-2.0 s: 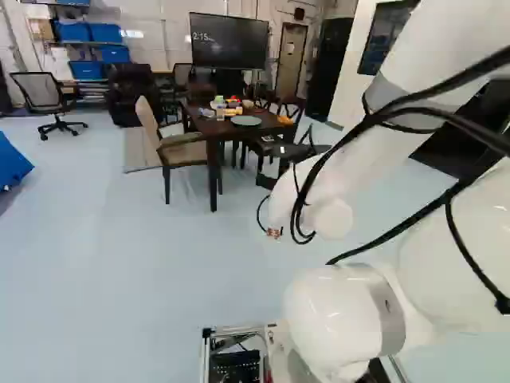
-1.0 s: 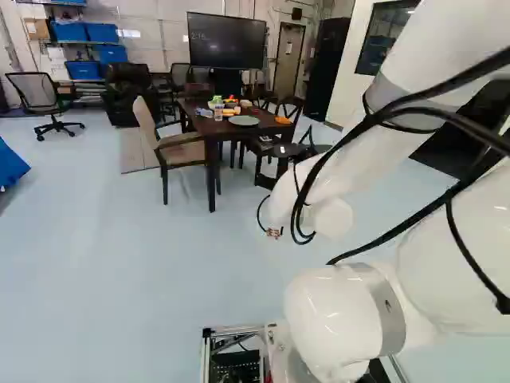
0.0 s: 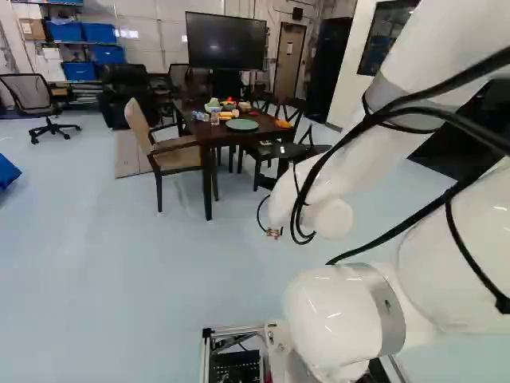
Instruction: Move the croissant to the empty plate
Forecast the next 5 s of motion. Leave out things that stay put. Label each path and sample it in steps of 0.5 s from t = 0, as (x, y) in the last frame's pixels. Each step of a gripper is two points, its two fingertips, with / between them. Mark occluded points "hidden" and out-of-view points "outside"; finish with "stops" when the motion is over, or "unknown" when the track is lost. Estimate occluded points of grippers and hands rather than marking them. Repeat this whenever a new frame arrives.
golden croissant: (283, 124) (280, 126) (277, 129) (273, 131) (269, 134) (263, 136) (257, 140) (251, 143) (257, 147) (264, 151) (267, 156)

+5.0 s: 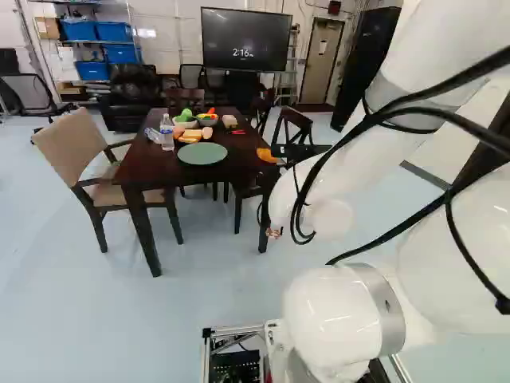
golden croissant: (267, 156) (267, 160) (269, 164) stops
robot's right gripper: (263, 176)/(298, 175) (263, 176)/(298, 175) (263, 176)/(298, 175) (263, 176)/(298, 175) (263, 166)/(297, 166) (261, 157)/(294, 157) (257, 157)/(288, 155) (255, 157)/(285, 153) (255, 159)/(284, 153) (257, 160)/(285, 153) (262, 162)/(290, 153)

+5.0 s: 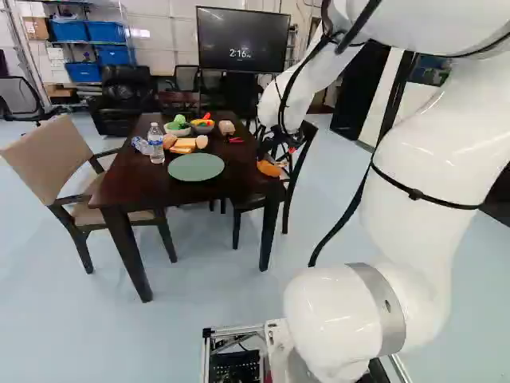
robot's right gripper: (262, 162)/(290, 153) (266, 164)/(294, 155) (265, 163)/(291, 154) (256, 162)/(282, 153) (255, 166)/(281, 157) (255, 166)/(281, 157) (256, 167)/(279, 155) (258, 169)/(277, 153) (258, 172)/(277, 157) stops

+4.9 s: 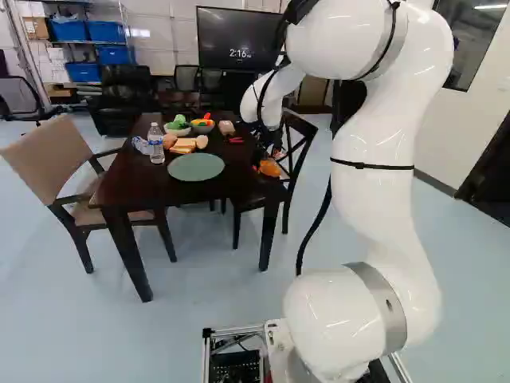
golden croissant: (269, 168) (270, 168) (270, 168) (270, 167) (270, 163) (267, 156) (260, 151) (249, 148) (234, 150) (219, 150) (209, 150)
robot's right gripper: (258, 172)/(276, 158) (261, 171)/(274, 161) (262, 171)/(272, 163) (263, 170)/(272, 163) (263, 166)/(273, 158) (262, 158)/(271, 151) (251, 151)/(261, 143) (240, 151)/(249, 142) (226, 152)/(236, 143) (210, 152)/(221, 145) (199, 151)/(210, 144)

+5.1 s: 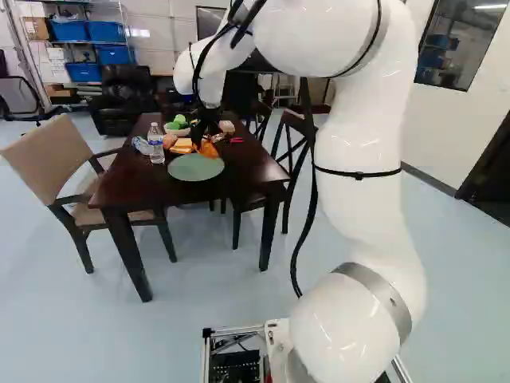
golden croissant: (208, 150) (208, 157) (206, 161) (202, 166) stops
robot's right gripper: (199, 151)/(210, 144) (200, 158)/(211, 151) (199, 163)/(209, 156) (194, 165)/(213, 152) (194, 160)/(217, 146) (205, 155)/(228, 141) (217, 153)/(241, 139) (229, 154)/(254, 141) (238, 155)/(265, 144) (249, 155)/(277, 146) (262, 156)/(291, 149)

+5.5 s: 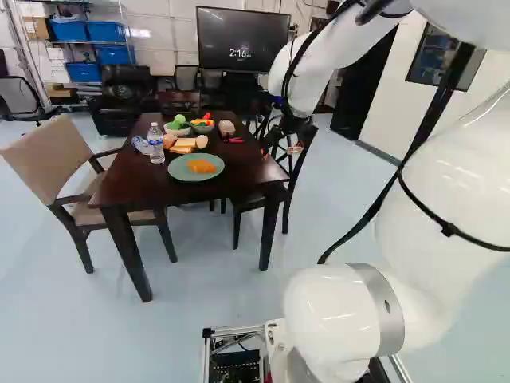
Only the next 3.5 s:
robot's right gripper: (266, 158)/(296, 151) (266, 159)/(296, 152) (265, 162)/(295, 155) (264, 165)/(295, 159) (263, 169)/(295, 164) (263, 172)/(296, 169) (263, 174)/(296, 172) (263, 175)/(297, 174)

